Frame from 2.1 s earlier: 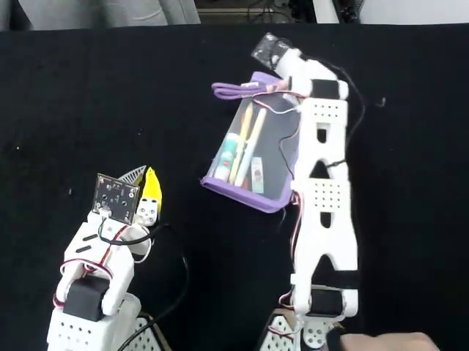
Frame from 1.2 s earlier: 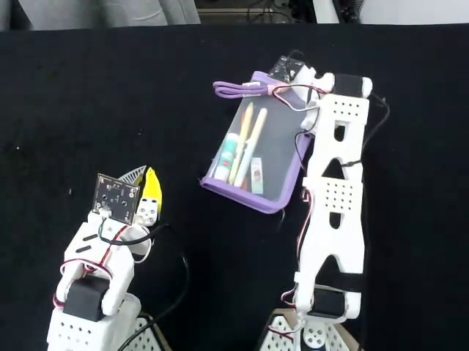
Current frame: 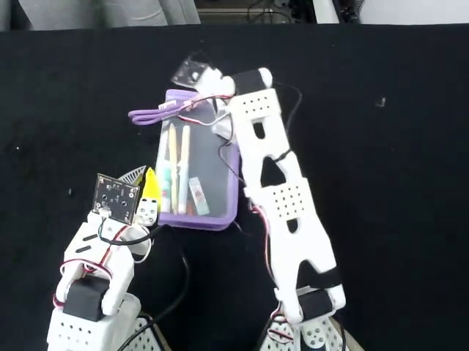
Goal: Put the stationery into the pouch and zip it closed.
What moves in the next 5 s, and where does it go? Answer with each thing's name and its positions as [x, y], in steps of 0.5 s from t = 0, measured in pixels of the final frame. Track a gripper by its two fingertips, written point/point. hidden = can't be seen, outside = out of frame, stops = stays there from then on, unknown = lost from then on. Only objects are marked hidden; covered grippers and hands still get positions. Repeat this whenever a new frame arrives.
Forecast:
purple mesh zipper pouch: [199, 159] [197, 159] [196, 159] [196, 159] [194, 159] [193, 159] [190, 158] stops
left gripper: [145, 166]/[150, 167] [71, 159]/[76, 158] [52, 159]/[57, 157] stops
right gripper: [215, 129]/[225, 119] [201, 112]/[219, 106] [199, 109]/[217, 106] [194, 110]/[209, 108] [188, 111]/[199, 110] [185, 112]/[192, 110] [189, 107]/[196, 105] [190, 107]/[201, 104] [190, 111]/[207, 106] [191, 115]/[207, 109] [195, 110]/[202, 108]

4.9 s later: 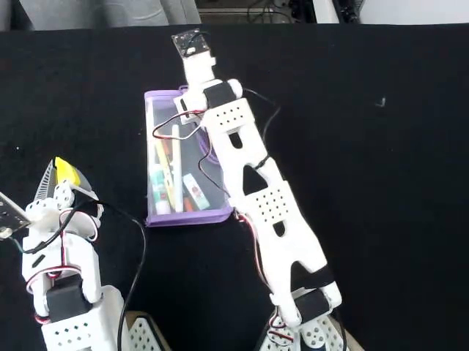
purple mesh zipper pouch: [188, 157] [188, 151] [190, 151] [191, 156] [191, 156] [191, 156] [192, 158] [193, 153] [194, 147] [200, 139] [208, 154]
left gripper: [52, 159]/[56, 157] [52, 159]/[56, 157] [52, 159]/[56, 157] [52, 159]/[56, 157] [52, 159]/[56, 157] [52, 159]/[56, 157] [52, 159]/[56, 157] [52, 159]/[56, 157] [52, 159]/[56, 157] [52, 159]/[56, 157] [78, 154]/[83, 153]
right gripper: [195, 113]/[202, 111] [194, 97]/[202, 94] [200, 88]/[208, 86] [203, 105]/[220, 102] [203, 112]/[220, 108] [205, 111]/[214, 109] [208, 106]/[215, 103] [211, 86]/[219, 84] [214, 72]/[221, 70] [221, 76]/[228, 72] [237, 109]/[245, 103]

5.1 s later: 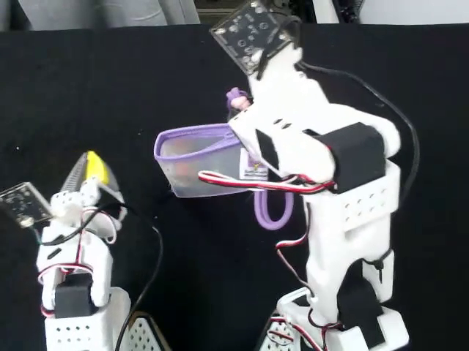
purple mesh zipper pouch: [210, 158] [217, 159] [225, 162] [223, 164] [210, 163] [191, 161] [190, 153] [196, 157] [190, 175] [190, 183] [191, 190]
left gripper: [85, 153]/[90, 151] [151, 146]/[157, 147] [167, 139]/[173, 141] [184, 155]/[189, 158] [192, 167]/[198, 170] [162, 158]/[168, 161] [133, 174]/[138, 177] [120, 195]/[125, 199] [119, 201]/[125, 205] [122, 195]/[152, 215] [122, 194]/[156, 218]
right gripper: [240, 117]/[248, 111] [244, 116]/[252, 110] [241, 116]/[249, 110] [216, 108]/[224, 102] [181, 102]/[189, 95] [168, 120]/[176, 113] [186, 130]/[194, 123] [212, 154]/[220, 147] [218, 183]/[226, 174] [222, 195]/[229, 186] [223, 206]/[229, 197]

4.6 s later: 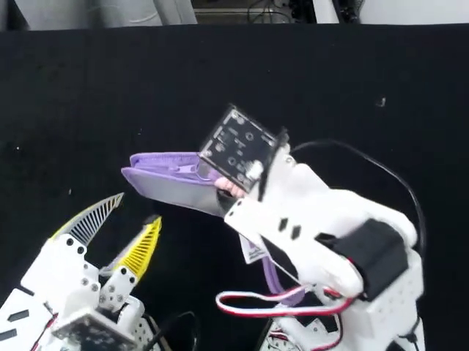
purple mesh zipper pouch: [191, 184] [191, 192] [191, 199] [195, 206] [200, 212] [203, 214] [204, 218] [206, 225] [205, 231] stops
left gripper: [123, 193]/[159, 217] [122, 195]/[155, 218] [121, 196]/[152, 219] [121, 199]/[147, 221] [127, 199]/[145, 223] [100, 213]/[129, 231] [103, 217]/[132, 237] [117, 204]/[143, 227] [117, 220]/[144, 243] [134, 227]/[158, 257] [156, 230]/[174, 267]
right gripper: [223, 197]/[230, 188] [223, 208]/[229, 200] [223, 220]/[228, 211] [211, 223]/[215, 215] [199, 224]/[203, 216] [210, 234]/[214, 225] [212, 241]/[216, 233] [219, 257]/[221, 249] stops

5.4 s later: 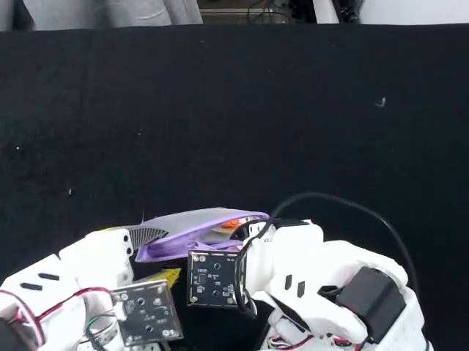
purple mesh zipper pouch: [204, 233] [204, 231] [206, 224] [208, 218] [209, 209] [210, 205] [210, 205] [210, 204] [210, 199] [210, 193] [212, 189]
left gripper: [168, 233]/[180, 268] [174, 233]/[177, 252] [175, 229]/[179, 245] [176, 225]/[181, 237] [175, 219]/[180, 231] [173, 217]/[178, 229] [173, 217]/[178, 228] [173, 216]/[178, 227] [174, 212]/[180, 223] [175, 207]/[181, 218] [177, 203]/[183, 213]
right gripper: [223, 258]/[224, 249] [224, 258]/[226, 249] [243, 236]/[247, 228] [262, 214]/[268, 206] [277, 201]/[283, 193] [316, 182]/[320, 174] [340, 163]/[344, 155] [347, 161]/[350, 154] [283, 187]/[292, 174] [215, 216]/[232, 195] [199, 237]/[222, 205]

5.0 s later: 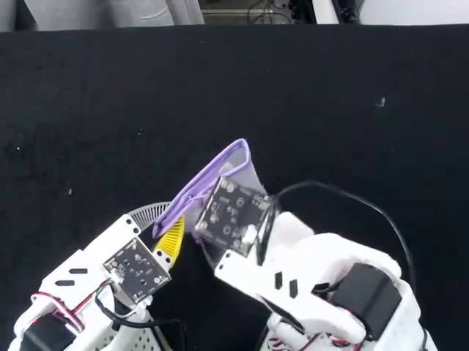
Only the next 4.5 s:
purple mesh zipper pouch: [212, 189] [212, 188] [212, 188] [213, 188] [215, 188] [217, 187] [220, 185] [224, 180] [234, 165] [223, 149]
left gripper: [177, 203]/[183, 213] [177, 202]/[184, 213] [177, 202]/[184, 213] [180, 202]/[186, 214] [182, 203]/[188, 214] [183, 203]/[189, 213] [183, 203]/[190, 213] [171, 200]/[192, 212] [129, 190]/[181, 205] [84, 188]/[136, 178]
right gripper: [199, 237]/[222, 205] [188, 231]/[209, 207] [204, 222]/[212, 214] [224, 197]/[239, 188] [246, 172]/[264, 162] [271, 147]/[285, 139] [291, 127]/[302, 119] [289, 121]/[300, 114] [281, 102]/[292, 95] [266, 75]/[278, 71]

